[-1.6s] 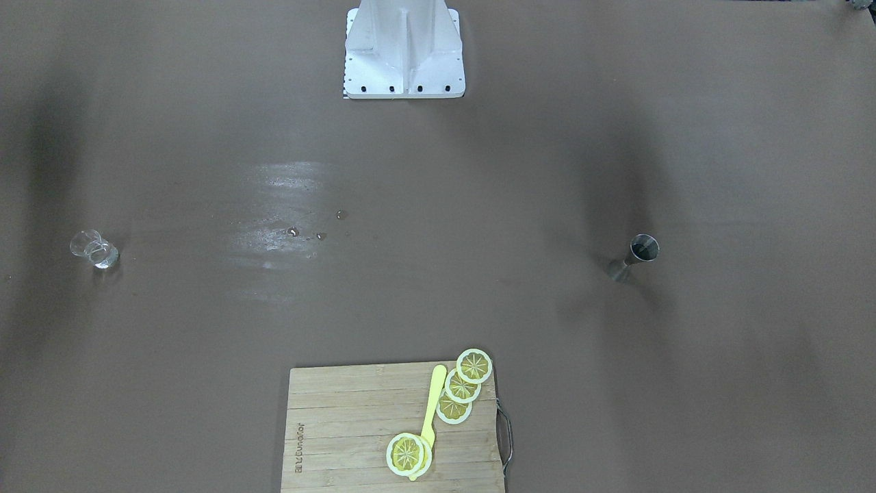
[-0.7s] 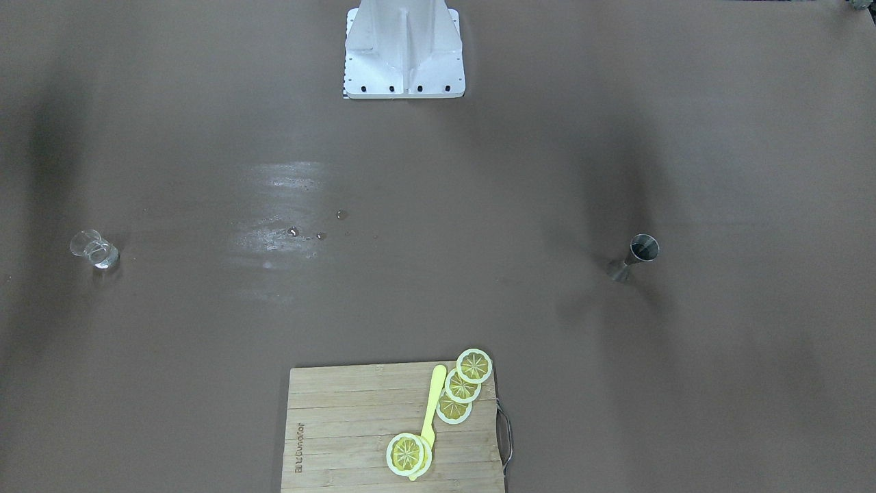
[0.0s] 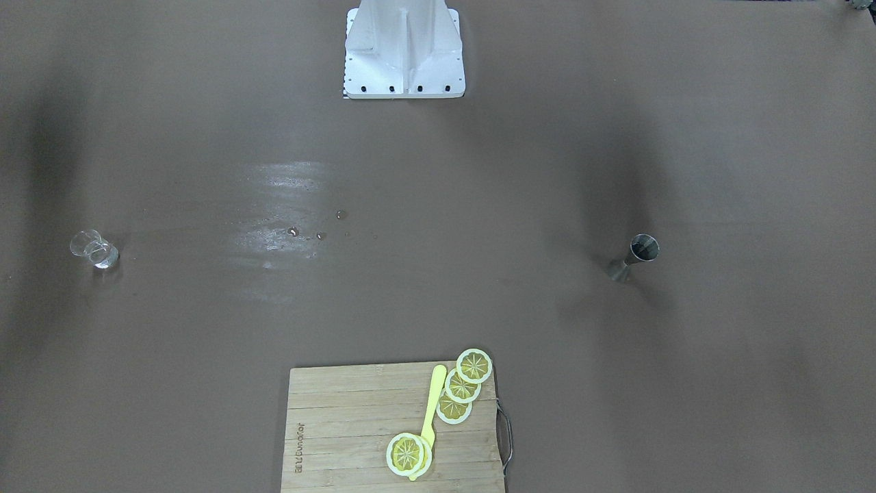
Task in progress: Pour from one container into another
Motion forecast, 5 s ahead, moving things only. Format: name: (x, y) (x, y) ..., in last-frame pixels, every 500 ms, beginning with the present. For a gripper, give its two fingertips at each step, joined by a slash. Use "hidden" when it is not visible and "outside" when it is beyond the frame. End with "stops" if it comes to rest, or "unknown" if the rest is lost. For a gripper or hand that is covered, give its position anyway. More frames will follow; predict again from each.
robot's left gripper: outside outside outside outside/(847, 219) (815, 247)/(758, 241) (769, 258)/(715, 253) (748, 272)/(684, 270) (691, 243)/(628, 244) (690, 223)/(637, 229) (705, 231)/(657, 241) (695, 230)/(648, 241)
robot's right gripper: outside outside outside outside outside outside outside outside outside outside (39, 189)/outside

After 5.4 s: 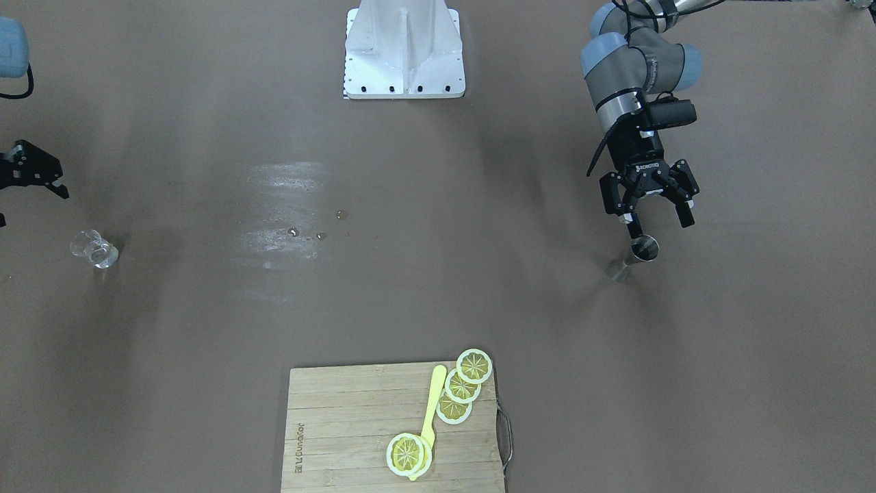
steel double-cone jigger: (634, 256) (634, 256) (634, 256) (634, 256) (634, 256) (634, 256) (634, 256) (633, 256) (632, 254) (623, 246) (606, 230)
robot's left gripper: (682, 228)/(635, 239) (674, 236)/(628, 247) (663, 247)/(618, 260) (659, 254)/(616, 267) (656, 259)/(614, 271) (655, 260)/(614, 272) (642, 270)/(624, 275) (638, 271)/(628, 274) (637, 270)/(627, 273) (628, 261)/(618, 264) (611, 248)/(599, 250)
robot's right gripper: (74, 195)/(17, 222) (67, 182)/(17, 218) (56, 187)/(20, 226) (61, 199)/(28, 241) (65, 207)/(31, 250) (68, 219)/(33, 262) (81, 226)/(48, 268) (98, 232)/(66, 274) (107, 233)/(76, 275) (117, 232)/(88, 274) (118, 235)/(90, 274)

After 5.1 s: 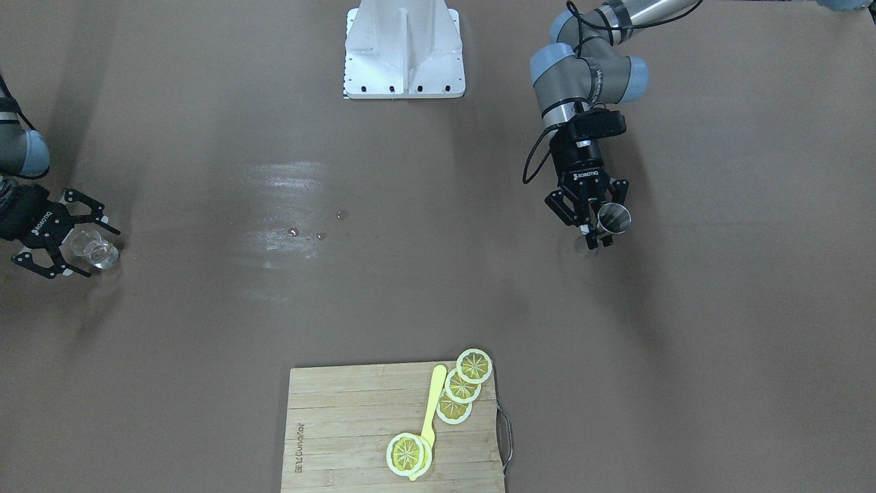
small clear glass measuring cup: (96, 251) (97, 249) (99, 247) (100, 245) (132, 231) (165, 217) (194, 207) (219, 199) (244, 188) (265, 185) (278, 187)
steel double-cone jigger: (604, 227) (572, 225) (540, 223) (508, 221) (480, 224) (451, 227) (427, 233) (406, 242) (382, 251) (359, 246) (342, 230)
robot's left gripper: (606, 247)/(594, 249) (578, 248)/(566, 250) (545, 246)/(532, 246) (507, 239)/(495, 237) (477, 244)/(466, 239) (451, 250)/(443, 242) (428, 247)/(423, 237) (410, 272)/(407, 261) (390, 288)/(387, 277) (356, 265)/(354, 255) (339, 247)/(336, 237)
robot's right gripper: (118, 236)/(90, 274) (119, 247)/(100, 272) (120, 247)/(105, 269) (126, 242)/(111, 265) (147, 236)/(133, 260) (189, 214)/(175, 238) (222, 208)/(209, 233) (241, 196)/(227, 220) (260, 184)/(248, 209) (287, 191)/(276, 215) (293, 194)/(281, 218)

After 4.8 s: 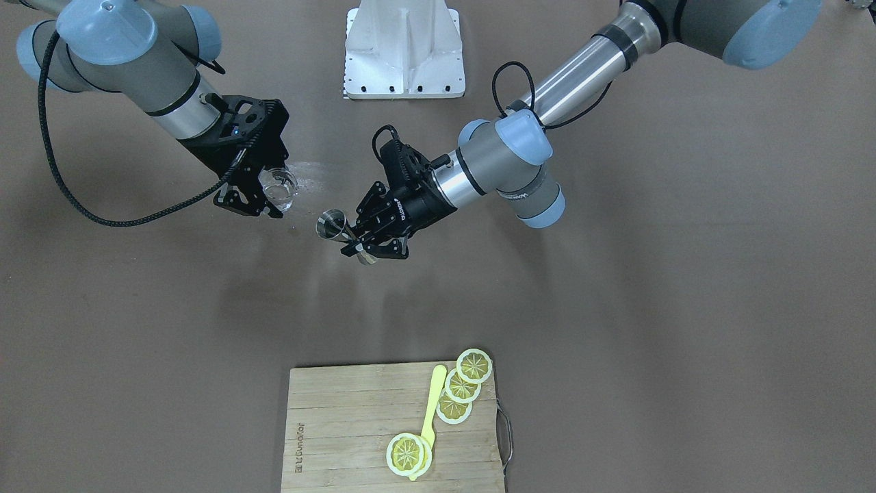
small clear glass measuring cup: (276, 188) (281, 187) (285, 186) (287, 185) (291, 187) (294, 189) (298, 191) (302, 192) stops
steel double-cone jigger: (345, 234) (337, 223) (333, 219) stops
robot's left gripper: (344, 253)/(342, 243) (332, 240)/(330, 230) (331, 237)/(329, 227) stops
robot's right gripper: (292, 193)/(280, 218) (295, 193)/(282, 218) (295, 188)/(280, 213) (296, 187)/(281, 211) (296, 183)/(280, 208) (299, 183)/(283, 207) (299, 180)/(282, 205) (303, 180)/(286, 204) (303, 177)/(285, 201) stops

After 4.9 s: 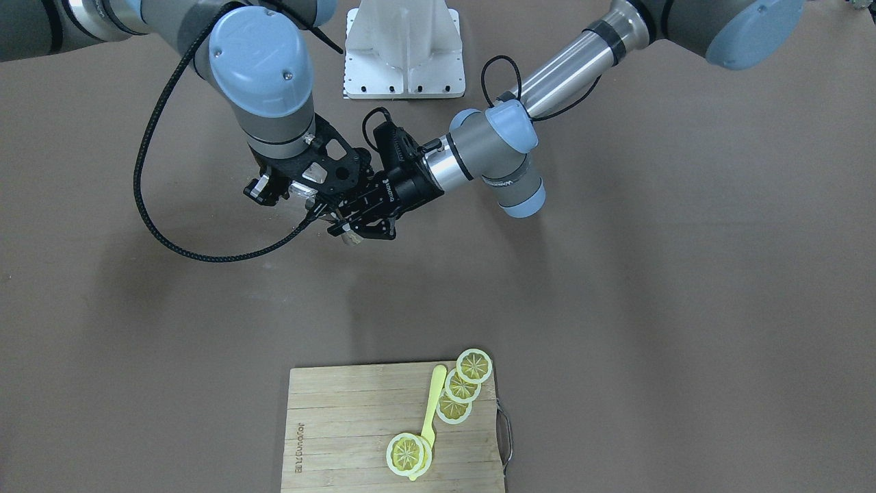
small clear glass measuring cup: (308, 193) (308, 193) (308, 193) (309, 192) (304, 190) (263, 180) (221, 170) (163, 176) (107, 191) (72, 209) (41, 227)
steel double-cone jigger: (334, 216) (334, 216) (334, 216) (335, 216) (335, 215) (336, 214) (337, 213) (347, 216) (372, 221) (419, 229) (467, 236)
robot's left gripper: (330, 233)/(328, 222) (330, 233)/(328, 223) (330, 232)/(328, 222) (332, 231)/(330, 221) (332, 230)/(330, 220) (333, 230)/(331, 220) (334, 229)/(332, 219) (338, 235)/(335, 225) (370, 242)/(365, 232) (414, 248)/(406, 239) (465, 261)/(455, 253)
robot's right gripper: (304, 172)/(285, 195) (303, 170)/(283, 192) (303, 168)/(282, 190) (301, 168)/(281, 191) (304, 175)/(286, 199) (291, 169)/(273, 194) (242, 165)/(223, 190) (173, 180)/(155, 204) (113, 195)/(95, 218) (80, 220)/(62, 242) (67, 228)/(48, 248)

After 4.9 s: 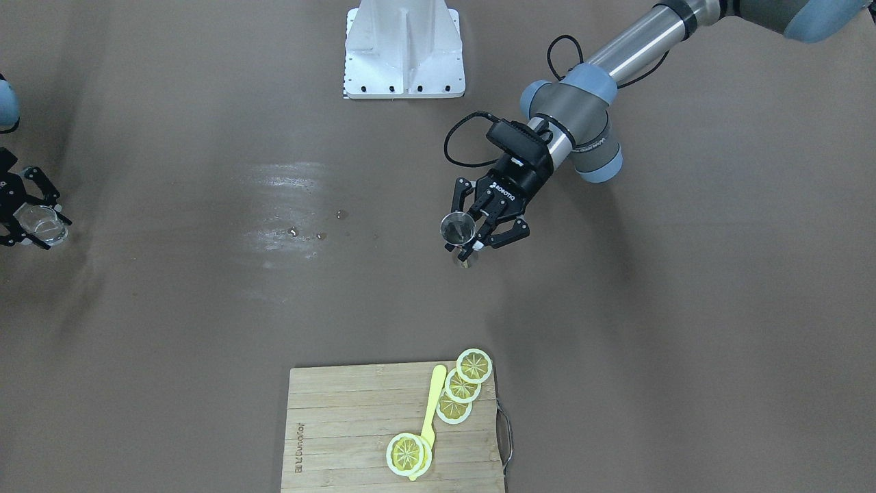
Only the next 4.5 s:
small clear glass measuring cup: (41, 226) (39, 238) stops
steel double-cone jigger: (460, 236) (521, 243) (555, 252) (589, 252) (623, 250) (658, 248) (651, 244) (634, 240) (620, 243) (614, 254)
robot's left gripper: (458, 260)/(448, 252) (520, 266)/(507, 260) (569, 277)/(556, 274) (612, 286)/(599, 287) (648, 287)/(634, 289) (666, 272)/(654, 276) (659, 239)/(649, 242) (632, 239)/(621, 242) (623, 258)/(612, 261) (627, 262)/(609, 267)
robot's right gripper: (67, 226)/(48, 246) (67, 239)/(48, 260) (64, 239)/(45, 260) (60, 235)/(39, 258) (53, 219)/(16, 259) (26, 205)/outside (3, 184)/outside outside outside outside

